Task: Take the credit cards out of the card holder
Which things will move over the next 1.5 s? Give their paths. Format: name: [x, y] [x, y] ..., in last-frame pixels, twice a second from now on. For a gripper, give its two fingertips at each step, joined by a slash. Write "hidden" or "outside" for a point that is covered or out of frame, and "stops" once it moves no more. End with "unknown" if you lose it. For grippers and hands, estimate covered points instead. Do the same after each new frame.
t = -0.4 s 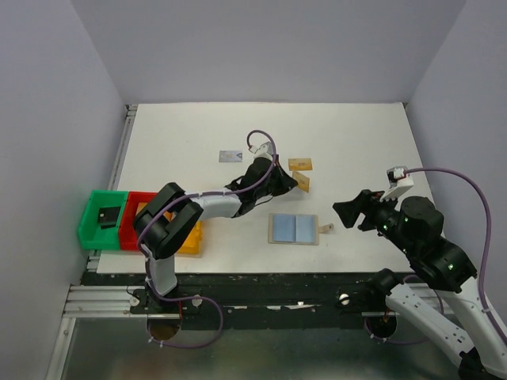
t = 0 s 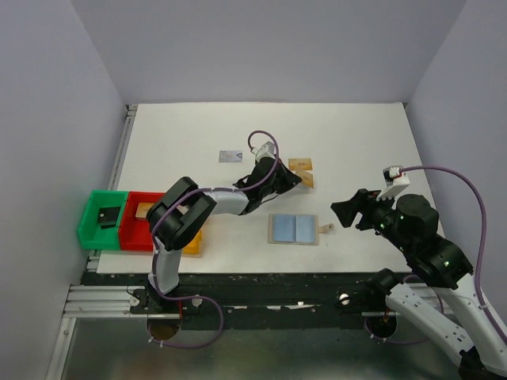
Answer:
robot's left gripper: [300, 178]/[300, 178] [299, 176]/[299, 176] [298, 179]/[299, 178] [279, 185]/[293, 176]

